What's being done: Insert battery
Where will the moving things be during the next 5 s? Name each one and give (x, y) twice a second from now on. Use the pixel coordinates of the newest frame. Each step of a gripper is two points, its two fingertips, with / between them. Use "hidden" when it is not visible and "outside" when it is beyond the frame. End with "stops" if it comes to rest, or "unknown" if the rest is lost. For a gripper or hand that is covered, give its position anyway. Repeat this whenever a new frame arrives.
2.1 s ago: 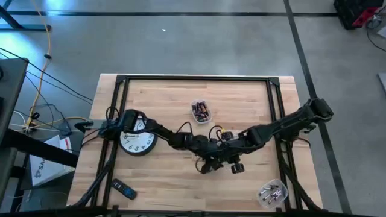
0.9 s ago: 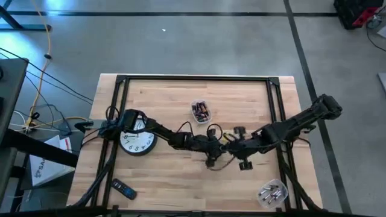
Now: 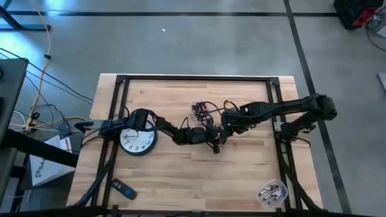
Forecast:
left gripper: (222, 142)/(221, 136) (223, 143)/(222, 137) (223, 143)/(222, 137) (223, 143)/(222, 137) (222, 146)/(223, 140) (223, 150)/(225, 145) (223, 152)/(226, 147) (219, 152)/(221, 147) (214, 152)/(214, 146) stops
right gripper: (206, 119)/(207, 116) (202, 116)/(204, 112) (201, 115)/(203, 111) (201, 115)/(203, 110) (211, 127)/(212, 122) (222, 138)/(223, 132) (229, 144)/(230, 139) (230, 148)/(232, 143) (228, 150)/(230, 144) (227, 153)/(230, 145) (226, 156)/(230, 147)

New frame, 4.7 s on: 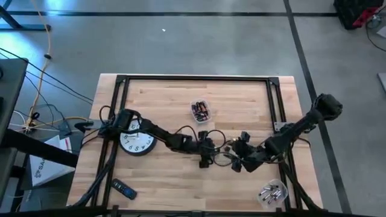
black flashlight body: (213, 149) (211, 149) (211, 149) (211, 149) (202, 149) (195, 151) (188, 151) (188, 151) (188, 151) (188, 153) hidden
left gripper: (214, 153)/(214, 146) (209, 153)/(209, 146) (207, 152)/(207, 146) (206, 152)/(206, 146) (198, 152)/(198, 146) (191, 154)/(192, 148) (185, 154)/(185, 148) (185, 154)/(185, 148) (185, 154)/(185, 148) (185, 156)/(185, 150) (189, 157)/(190, 150)
right gripper: (226, 155)/(230, 145) (225, 156)/(230, 148) (224, 156)/(229, 149) (224, 155)/(229, 149) (224, 155)/(229, 149) (225, 155)/(229, 149) (230, 159)/(233, 154) (246, 173)/(249, 168) (262, 187)/(264, 183) (252, 177)/(254, 173) (249, 173)/(251, 170)

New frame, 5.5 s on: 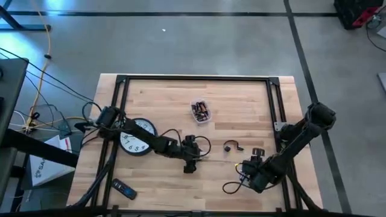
black flashlight body: hidden hidden hidden (196, 166) (196, 163) (197, 159) (192, 151) (185, 141) (179, 131) (180, 130) (184, 131)
white battery holder: (200, 156) hidden hidden (206, 170) (206, 171) stops
left gripper: (194, 157)/(194, 151) (191, 161)/(192, 155) (192, 160)/(192, 154) (193, 166)/(192, 160) (194, 167)/(193, 161) (195, 163)/(193, 157) (191, 155)/(188, 150) (186, 145)/(181, 142) (180, 136)/(174, 134) (183, 138)/(170, 135) (191, 164)/(180, 159)

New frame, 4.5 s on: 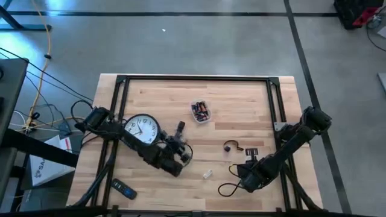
black flashlight body: (180, 130) (184, 131) (189, 134) (195, 138) (202, 143) (205, 148) (208, 152) hidden hidden hidden hidden
left gripper: (183, 138)/(170, 135) (191, 164)/(180, 159) (195, 175)/(192, 168) (198, 172)/(196, 165) (199, 169)/(197, 162) (200, 166)/(197, 159) (200, 164)/(197, 157) (198, 168)/(195, 162) (199, 173)/(196, 167) stops
right gripper: (242, 169)/(245, 163) (241, 174)/(242, 165) (230, 172)/(227, 164) (224, 170)/(221, 161) (222, 165)/(220, 156) (219, 159)/(217, 150) (215, 155)/(214, 146) (217, 162)/(215, 154) (215, 171)/(213, 164) stops

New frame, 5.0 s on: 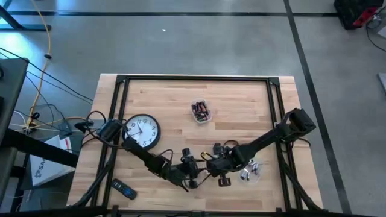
left gripper: (199, 172)/(197, 167) (204, 171)/(203, 166) stops

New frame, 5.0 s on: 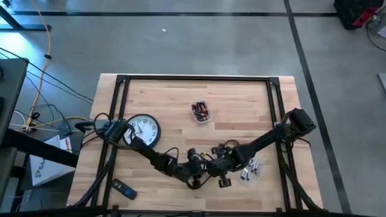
left gripper: (207, 171)/(205, 166) (198, 175)/(195, 168) (197, 172)/(195, 165) (198, 172)/(196, 166) stops

